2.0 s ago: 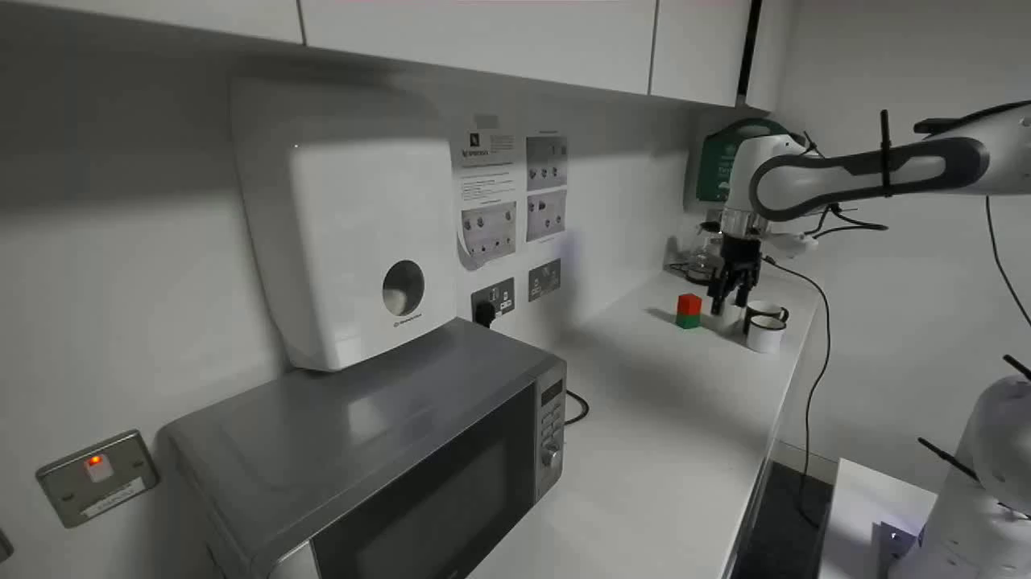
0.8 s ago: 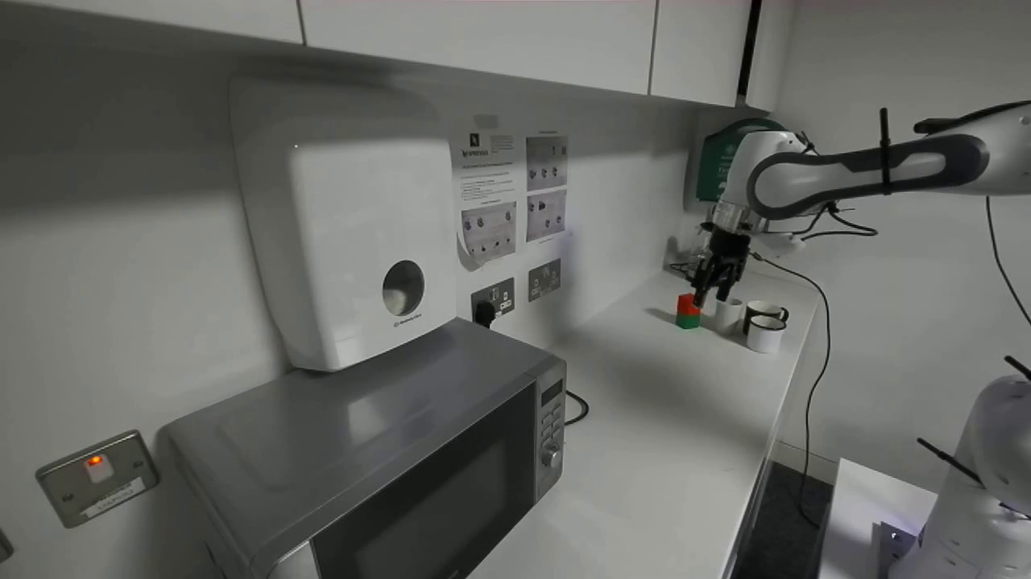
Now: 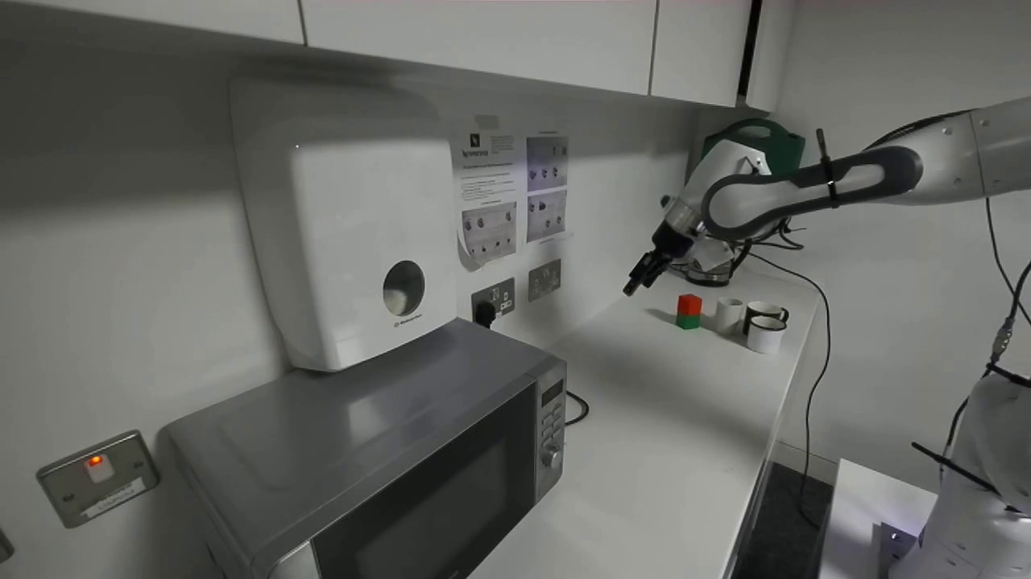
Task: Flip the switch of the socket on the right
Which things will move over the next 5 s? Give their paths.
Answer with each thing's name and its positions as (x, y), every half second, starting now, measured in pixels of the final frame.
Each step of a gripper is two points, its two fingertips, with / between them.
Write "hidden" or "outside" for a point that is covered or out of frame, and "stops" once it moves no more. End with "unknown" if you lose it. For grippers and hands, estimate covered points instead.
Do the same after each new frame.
gripper: (643, 285)/(626, 293) (617, 278)/(599, 287) (597, 272)/(579, 279) (583, 270)/(564, 277) (587, 270)/(568, 275) (583, 271)/(568, 276) (583, 271)/(568, 276) (581, 273)/(568, 277) (573, 279)/(572, 280) (569, 278)/(568, 278) (561, 281)/(560, 282)

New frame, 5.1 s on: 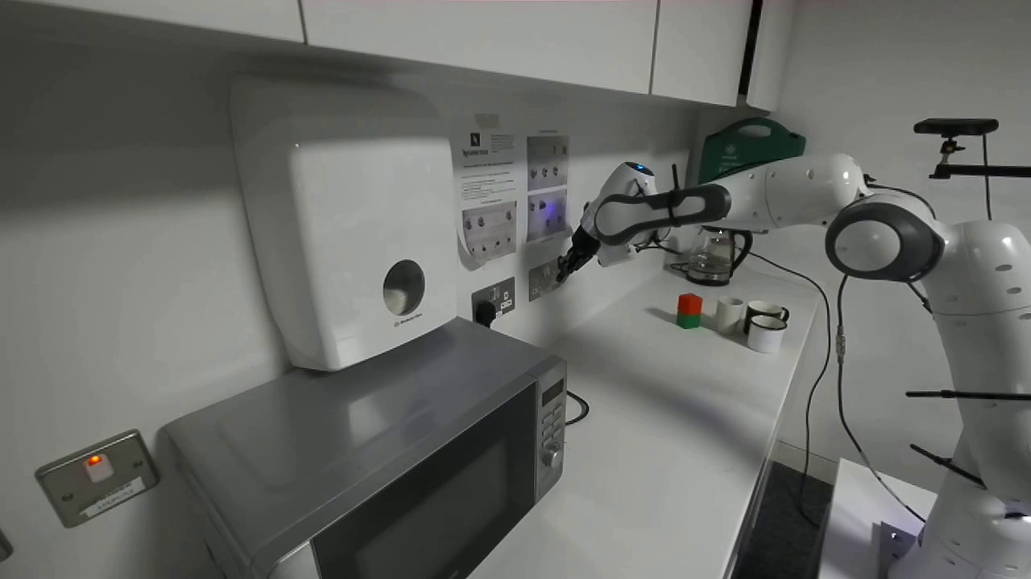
gripper: (559, 281)/(559, 281) (556, 281)/(556, 281) (553, 279)/(553, 279) (552, 277)/(552, 277) (551, 277)/(551, 277) (551, 278)/(551, 278) (566, 274)/(566, 274) (603, 274)/(603, 274) (620, 274)/(620, 274) (643, 278)/(643, 278) (673, 285)/(673, 285)

